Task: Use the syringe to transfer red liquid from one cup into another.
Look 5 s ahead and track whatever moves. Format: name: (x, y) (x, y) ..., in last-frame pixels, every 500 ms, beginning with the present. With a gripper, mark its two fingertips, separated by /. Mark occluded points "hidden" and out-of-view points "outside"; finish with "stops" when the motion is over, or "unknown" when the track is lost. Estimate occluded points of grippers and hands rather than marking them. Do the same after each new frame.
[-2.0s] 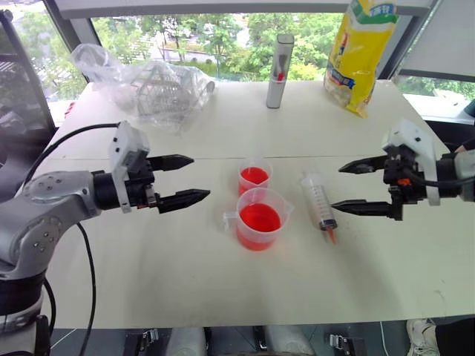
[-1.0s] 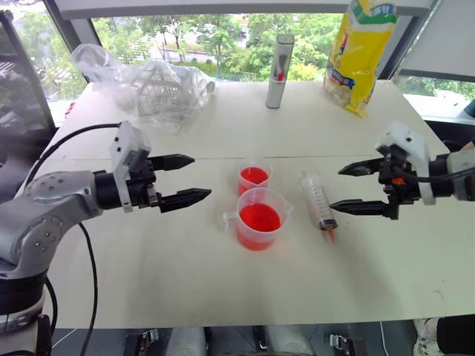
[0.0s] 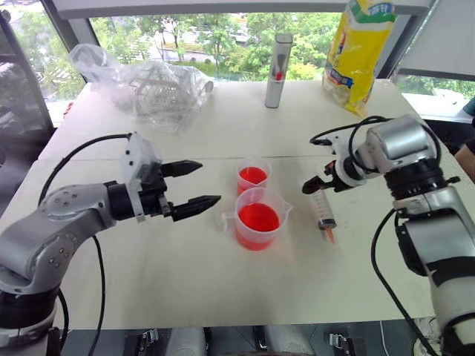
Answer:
clear plastic syringe: (319, 202) (321, 202) (324, 180) (301, 88) (264, 165) (256, 192) stops
left gripper: (203, 165)/(221, 197) (200, 165)/(220, 196) (199, 152)/(219, 184) (223, 101)/(237, 137) (237, 96)/(246, 134) (248, 121)/(253, 162) (253, 142)/(259, 180) (263, 151)/(269, 184) (262, 163)/(268, 172) (263, 162)/(269, 171) (264, 157)/(269, 166)
right gripper: (318, 180)/(302, 191) (318, 187)/(307, 197) (320, 165)/(307, 175) (306, 88)/(278, 101) (270, 162)/(246, 176) (262, 182)/(241, 199) (263, 183)/(242, 200) (264, 184)/(243, 200) (264, 185)/(244, 202) (266, 186)/(246, 204) (266, 188)/(248, 205)

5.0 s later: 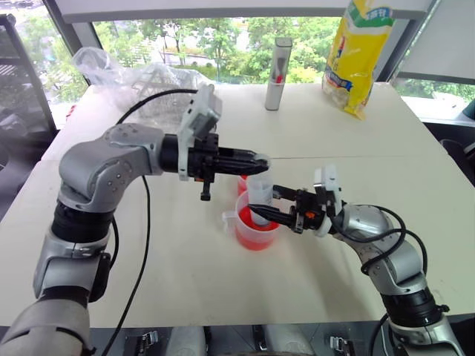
clear plastic syringe: (260, 193) (258, 190) (257, 187) (255, 182) (272, 97) (264, 104) (258, 118) (257, 123) (256, 127) stops
left gripper: (264, 157)/(269, 166) (244, 143)/(252, 157) (224, 130)/(234, 148) (206, 125)/(217, 147) (204, 131)/(216, 153) (213, 114)/(225, 138) (246, 71)/(260, 96) (258, 66)/(270, 86) (262, 77)/(270, 88) (262, 84)/(268, 92) (261, 88)/(267, 95)
right gripper: (266, 188)/(248, 205) (265, 186)/(246, 204) (264, 183)/(245, 203) (262, 179)/(243, 199) (276, 102)/(251, 120) (270, 105)/(248, 119) (264, 117)/(243, 130) (262, 122)/(242, 134) stops

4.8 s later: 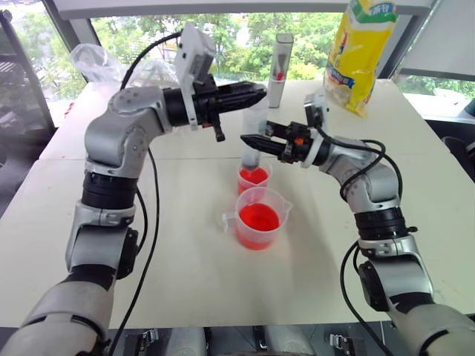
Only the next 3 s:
clear plastic syringe: (255, 128) (255, 128) (259, 109) (261, 112) (295, 129) (323, 169) (327, 189)
left gripper: (262, 86)/(267, 93) (260, 90)/(266, 96) (251, 86)/(268, 114) (220, 110)/(238, 138) (206, 134)/(224, 162) (208, 144)/(225, 174) (209, 146)/(226, 178)
right gripper: (260, 125)/(240, 136) (261, 125)/(240, 137) (266, 104)/(244, 117) (268, 104)/(246, 118) (298, 120)/(281, 131) (322, 155)/(309, 166) (324, 172)/(312, 185)

